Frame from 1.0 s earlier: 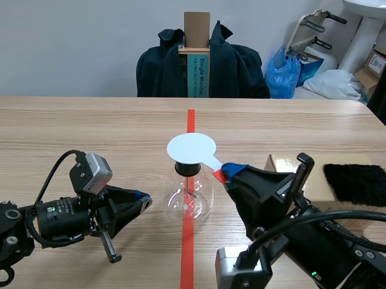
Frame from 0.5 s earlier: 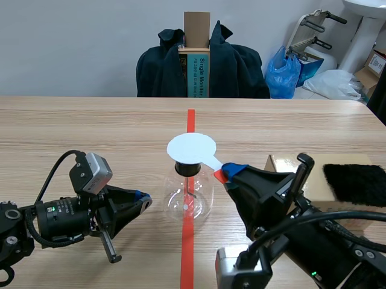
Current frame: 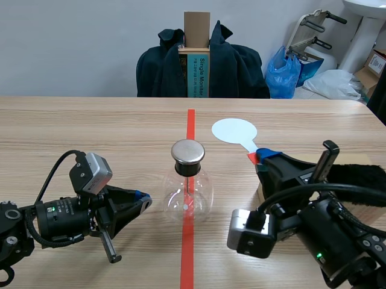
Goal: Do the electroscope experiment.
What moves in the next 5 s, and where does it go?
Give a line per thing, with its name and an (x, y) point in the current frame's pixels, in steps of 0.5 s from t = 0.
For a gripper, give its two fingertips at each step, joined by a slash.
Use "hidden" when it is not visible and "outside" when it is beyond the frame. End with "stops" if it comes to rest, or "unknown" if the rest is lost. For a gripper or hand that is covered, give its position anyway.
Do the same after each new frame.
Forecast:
white round paddle with red-taped handle: (238, 136) (240, 136) (209, 148) (207, 148) (230, 138) (262, 130) (294, 143) (309, 166) (312, 181) (311, 188) (309, 189)
robot's left gripper: (148, 200)/(148, 200) (148, 200)/(148, 200) (148, 200)/(148, 200) (148, 200)/(148, 200) (148, 199)/(148, 199) (148, 199)/(148, 199) (148, 199)/(148, 199) (136, 204)/(136, 204) (61, 174)/(71, 236) (32, 173)/(46, 235) (31, 171)/(52, 230)
robot's right gripper: (259, 155)/(259, 154) (267, 153)/(267, 152) (230, 168)/(230, 167) (223, 173)/(223, 172) (244, 160)/(244, 159) (279, 148)/(280, 147) (326, 178)/(327, 177) (334, 193)/(334, 192) (334, 200)/(335, 199) (323, 225)/(349, 186) (358, 258)/outside

